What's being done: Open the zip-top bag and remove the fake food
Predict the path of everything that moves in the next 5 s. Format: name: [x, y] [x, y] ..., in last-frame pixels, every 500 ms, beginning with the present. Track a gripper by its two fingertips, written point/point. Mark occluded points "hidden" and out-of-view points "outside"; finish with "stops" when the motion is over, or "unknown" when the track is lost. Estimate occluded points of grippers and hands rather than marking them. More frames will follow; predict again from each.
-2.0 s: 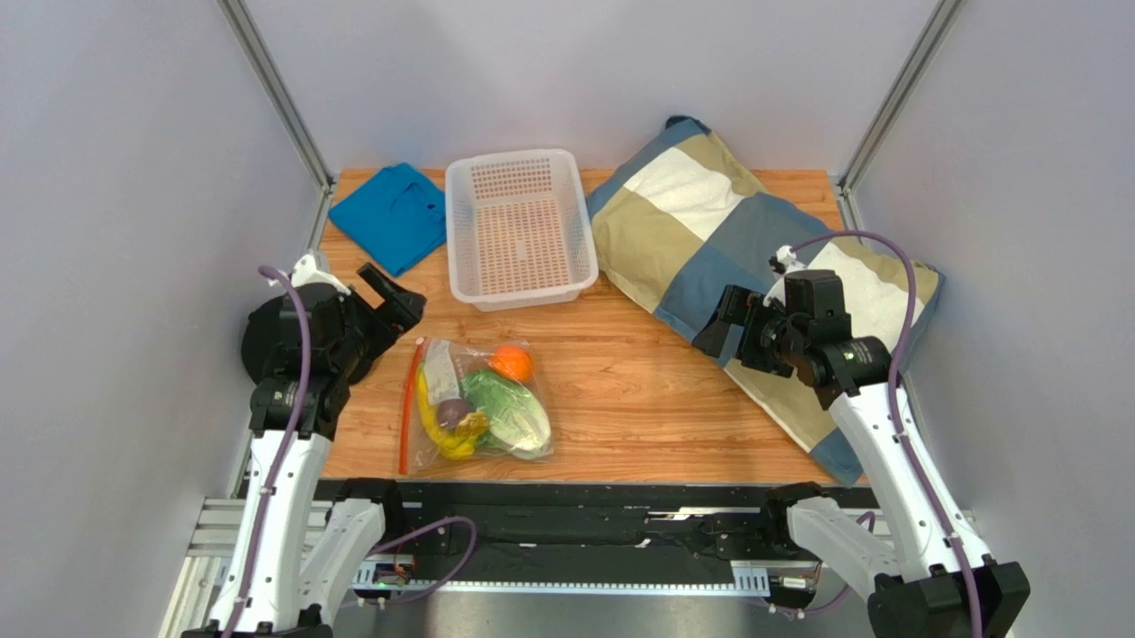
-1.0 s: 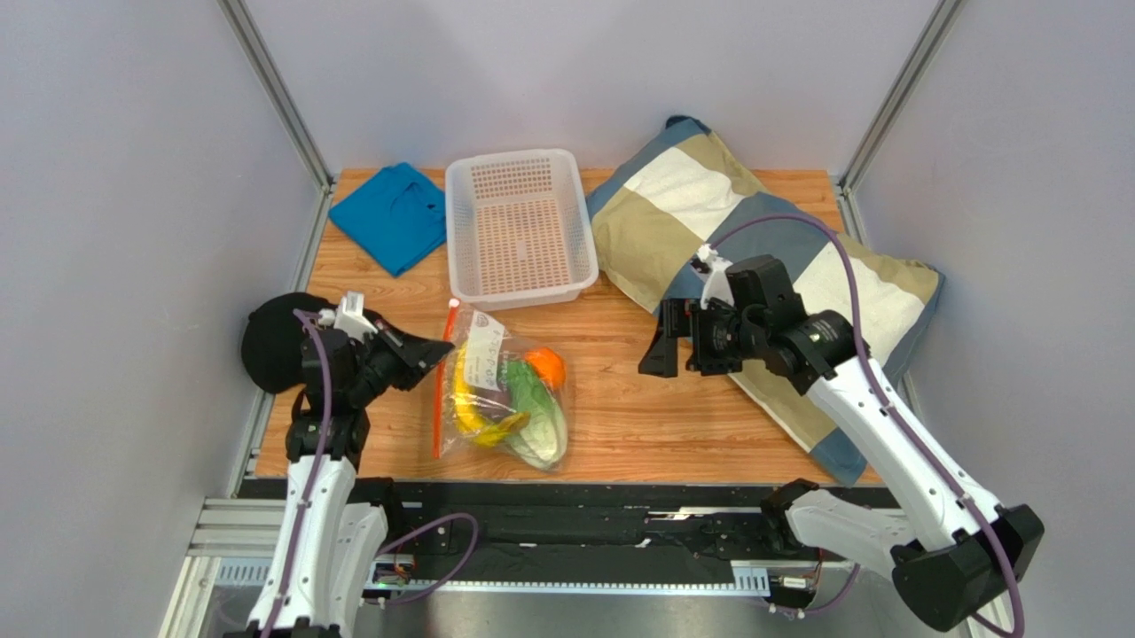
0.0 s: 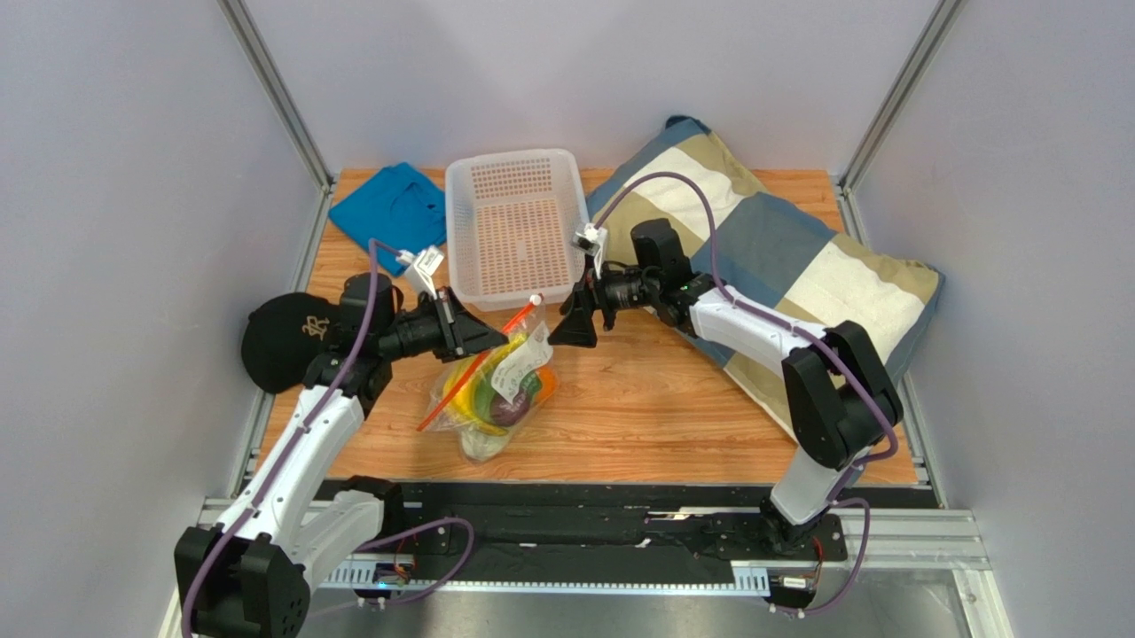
clear zip-top bag: [491, 379] [488, 384] [483, 385] [487, 387] [491, 389] [495, 384] [498, 380] [507, 377] [531, 370] [545, 376] [555, 379]
yellow banana bunch: [479, 393] [474, 391] [467, 376] [472, 376] [470, 378] [478, 374] [481, 370] [487, 373] [511, 379] [531, 386] [541, 390]
dark purple round fruit: [507, 406] [504, 407] [479, 394] [476, 380] [481, 385] [490, 381] [491, 382] [496, 386] [526, 383] [543, 385] [555, 391]
green lettuce head: [491, 422] [488, 422] [482, 418] [479, 420] [486, 422] [497, 418] [501, 416] [514, 414] [543, 410] [554, 417] [558, 421]
orange fruit: [536, 383] [534, 386] [535, 413] [528, 436] [537, 434] [550, 423] [556, 415] [562, 399] [576, 379] stops
robot's left gripper: [507, 339]/[507, 339] [509, 340]/[509, 340] [506, 309]/[525, 309] [525, 297]/[542, 305] [552, 308]/[556, 315] [557, 313]/[558, 314] [549, 311]/[549, 311] [525, 316]/[525, 316] [469, 384]/[469, 384] [496, 392]/[496, 392] [527, 384]/[527, 384]
robot's right gripper: [548, 337]/[559, 310] [534, 314]/[534, 313] [533, 327]/[533, 327] [538, 337]/[538, 337] [544, 329]/[544, 329] [551, 324]/[551, 324] [552, 324]/[552, 324] [557, 302]/[557, 302] [570, 282]/[570, 282] [556, 266]/[591, 263] [571, 320]/[609, 332]

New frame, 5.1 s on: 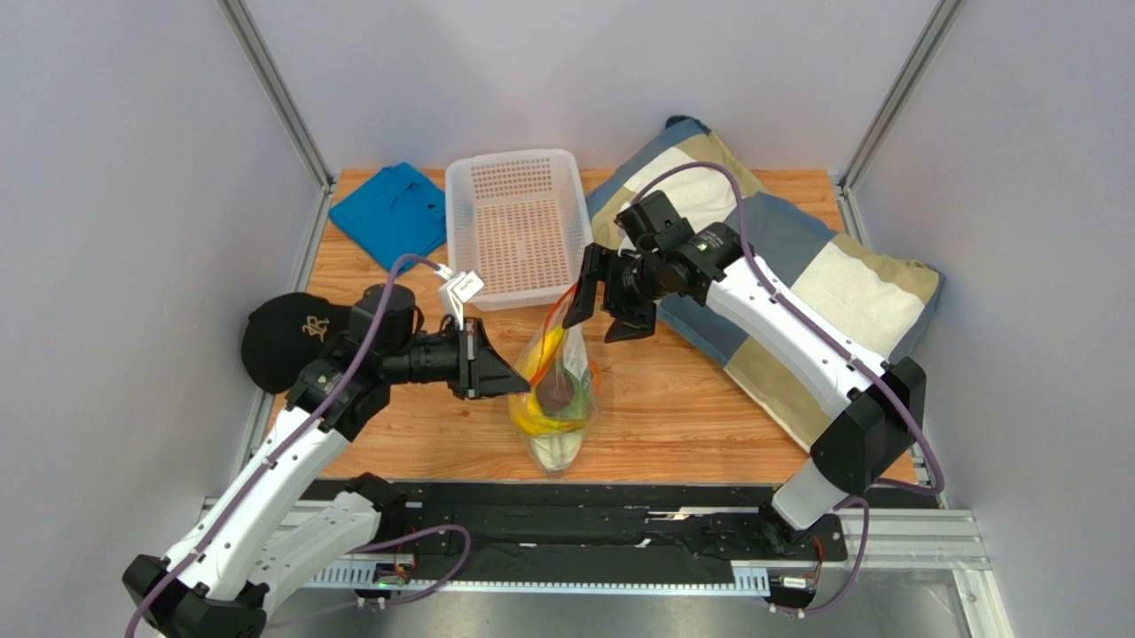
clear zip-top bag: [557, 379] [557, 380] [558, 380] [560, 381] [562, 380] [559, 381] [558, 382] [564, 388] [566, 395] [566, 403] [584, 397]
yellow banana bunch: [543, 390] [541, 391] [539, 390] [541, 390] [542, 390] [540, 391] [540, 395] [550, 390] [546, 367] [546, 316] [527, 268]
dark purple round fruit: [557, 392] [556, 395] [557, 399] [561, 399] [576, 401] [579, 402] [578, 402] [585, 402] [591, 411] [592, 427] [606, 423]
robot's left gripper: [530, 386]/[530, 386] [531, 387]/[535, 388] [528, 345]/[549, 343] [513, 341]/[513, 341] [554, 316]/[558, 317] [550, 324]/[564, 329] [543, 335]/[564, 343] [556, 347]/[556, 347] [552, 327]/[552, 327] [537, 268]/[537, 268] [495, 196]/[495, 196]
robot's right gripper: [567, 323]/[605, 336] [574, 334]/[575, 334] [574, 331]/[574, 331] [611, 330]/[611, 330] [604, 337]/[604, 337] [598, 335]/[598, 335] [594, 337]/[594, 337] [594, 342]/[594, 342] [605, 348]/[605, 348] [601, 349]/[601, 349] [625, 345]/[625, 345]

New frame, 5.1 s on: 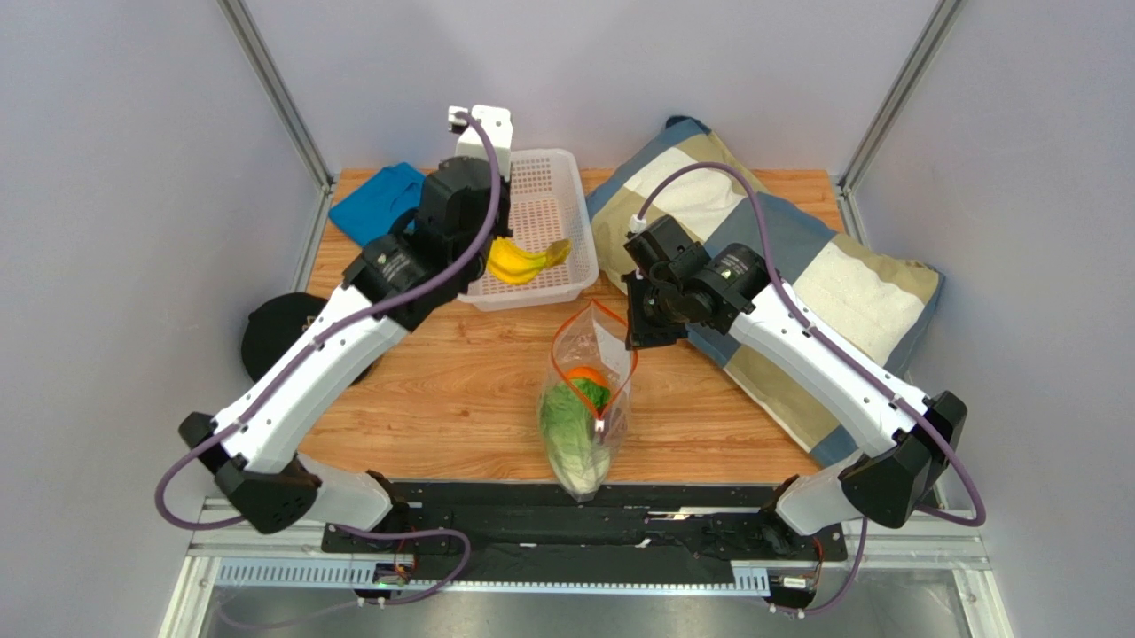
yellow banana bunch: [523, 260] [497, 273] [500, 266] [509, 265] [509, 257] stops
orange fruit: [587, 386] [592, 382] [598, 378] [597, 377] [595, 376] [616, 373] stops
robot's left gripper: [489, 189]/[489, 189] [491, 215]/[491, 215] [490, 217]/[490, 217] [474, 231]/[498, 237] [550, 275]/[559, 278] [568, 332]/[572, 332] [578, 363]/[584, 365] [589, 385]/[594, 388] [591, 393]/[597, 399] [603, 386]/[613, 398] [614, 384]/[616, 386]
robot's right gripper: [630, 345]/[630, 345] [645, 340]/[645, 340] [650, 341]/[650, 341] [647, 341]/[647, 341] [635, 341]/[635, 341] [607, 332]/[607, 332] [592, 333]/[592, 333] [588, 339]/[588, 339] [590, 346]/[590, 346] [598, 343]/[598, 343] [606, 337]/[606, 337]

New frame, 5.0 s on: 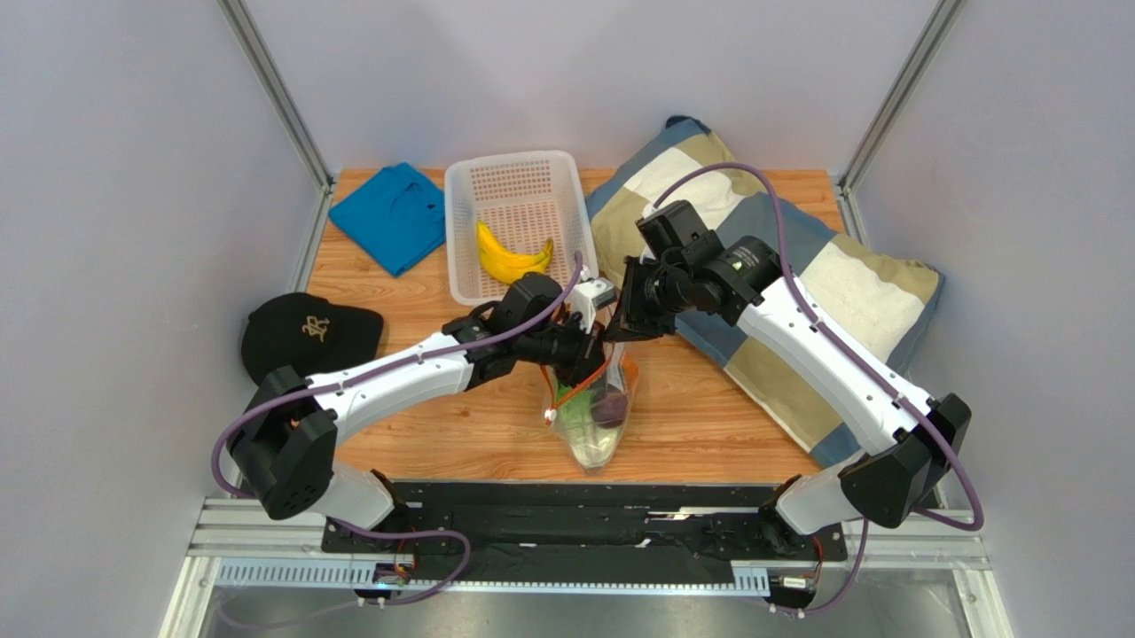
dark purple round fruit: [608, 408] [600, 386] [570, 306] [542, 241] [556, 269] hidden hidden hidden [557, 273] stops
green lettuce head: [585, 420] [588, 418] [594, 413] [597, 409] [600, 409] [601, 408] [588, 409] [584, 412] [584, 415] [586, 413] [590, 385]
robot's left gripper: [616, 384]/[616, 384] [601, 372]/[601, 372] [565, 273]/[565, 273] [538, 219]/[538, 219] [537, 254]/[561, 250] [565, 261]/[574, 262] [589, 337]/[591, 338] [575, 358]/[600, 362] [574, 388]/[603, 393] [589, 392]/[589, 392] [597, 349]/[597, 349]
robot's right gripper: [606, 337]/[606, 337] [614, 346]/[614, 346] [633, 350]/[633, 350] [642, 339]/[642, 339] [651, 335]/[651, 335] [637, 333]/[637, 333] [600, 325]/[600, 325] [600, 334]/[600, 334] [609, 351]/[609, 351] [617, 358]/[617, 358] [613, 354]/[630, 355]

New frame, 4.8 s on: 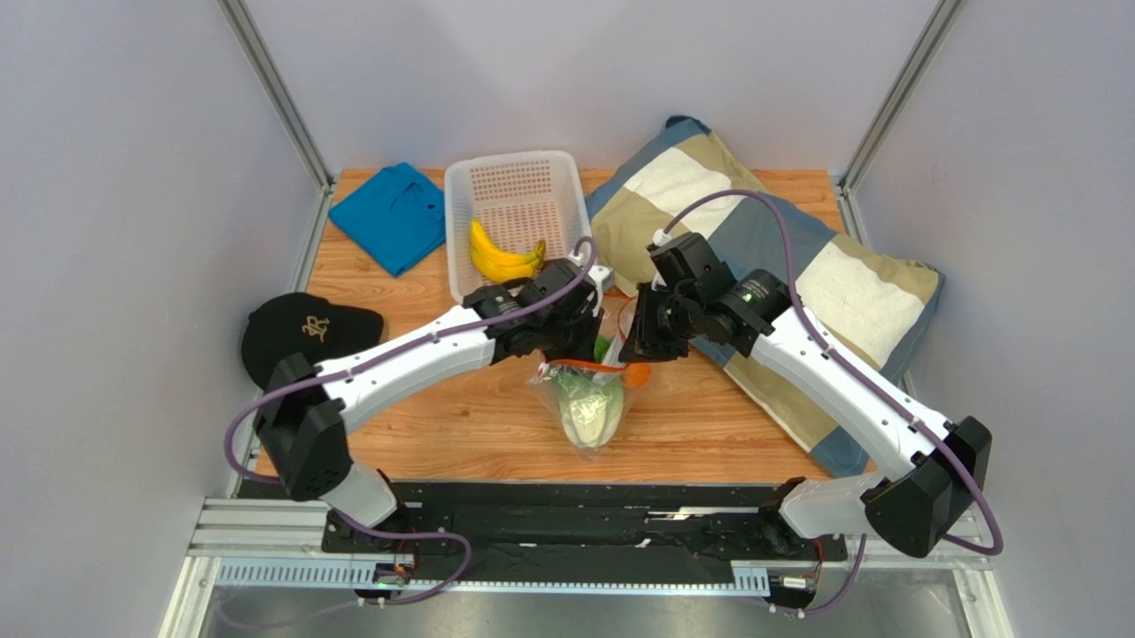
clear zip-top bag: [591, 378] [586, 361] [585, 366] [581, 360] [580, 355] [584, 353] [590, 354] [587, 356] [592, 366] [566, 362] [561, 342]
green lettuce head: [589, 395] [592, 369] [585, 366] [585, 364] [586, 359] [587, 349] [579, 324] [586, 329] [595, 335] [591, 310] [599, 273]
orange fruit: [631, 367] [623, 335] [628, 338] hidden hidden hidden [601, 367] hidden hidden [534, 342] [545, 321]
robot's left gripper: [592, 371]/[592, 371] [591, 342]/[591, 342] [585, 346]/[585, 346] [582, 341]/[582, 341] [584, 336]/[584, 336] [583, 335]/[583, 335] [564, 307]/[564, 307] [574, 315]/[574, 315] [586, 320]/[586, 320] [578, 299]/[578, 299] [579, 257]/[579, 257]
robot's right gripper: [622, 357]/[622, 357] [610, 361]/[654, 366] [610, 419]/[645, 415] [591, 409]/[628, 398] [605, 453]/[641, 443] [604, 432]/[604, 432] [619, 443]/[621, 443] [627, 416]/[670, 417] [621, 316]/[652, 321] [636, 333]/[636, 333] [629, 300]/[629, 300]

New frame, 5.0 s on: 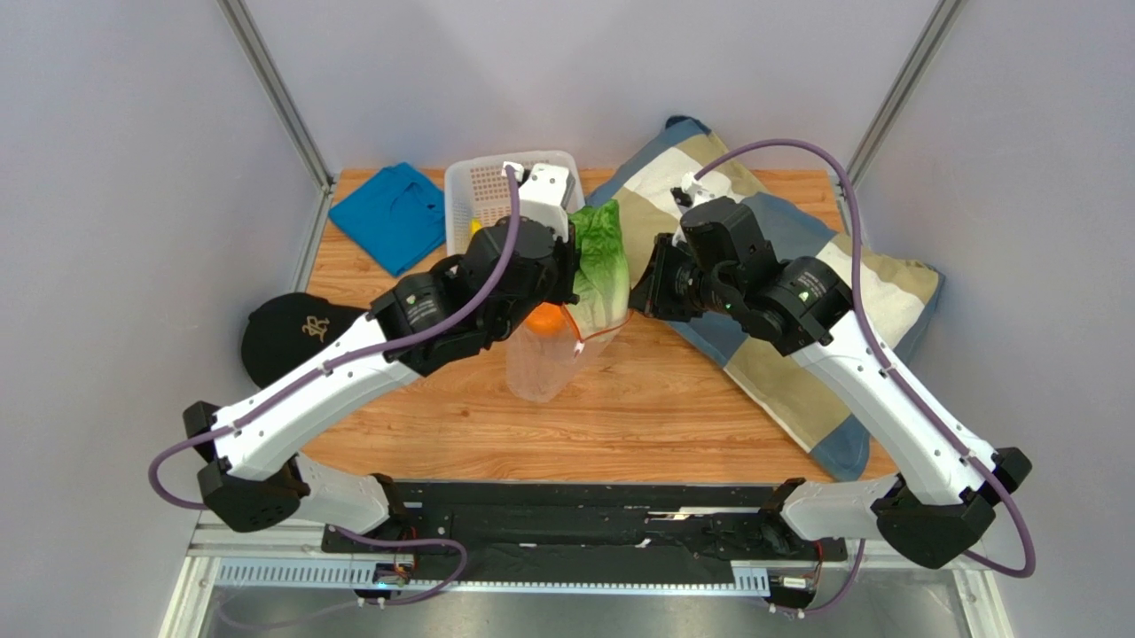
clear zip-top bag: [560, 340] [559, 349] [571, 374] [598, 370] [616, 358] [619, 360] [622, 358] [614, 358] [594, 368] [553, 369] [541, 376]
green lettuce head: [599, 269] [592, 273] [591, 287] [597, 278] [544, 158] [519, 215] [530, 226] stops
orange fruit: [546, 319] [541, 326] [547, 383] [582, 369] [596, 367] [601, 370] [611, 369] [612, 367] [604, 373] [551, 374] [536, 378]
robot's left gripper: [578, 255]/[578, 255] [566, 254]/[566, 254] [583, 276]/[583, 276] [587, 257]/[587, 257] [524, 142]/[524, 142] [504, 210]/[504, 210] [481, 222]/[513, 202] [559, 256]/[562, 255] [577, 312]/[577, 312] [561, 332]/[561, 332] [538, 353]/[538, 353]
robot's right gripper: [629, 301]/[629, 301] [629, 318]/[629, 318] [643, 338]/[643, 338] [647, 328]/[647, 328] [665, 334]/[665, 334] [667, 332]/[667, 332] [660, 321]/[660, 321] [634, 325]/[634, 325] [591, 330]/[591, 330] [555, 321]/[555, 321] [544, 332]/[544, 332]

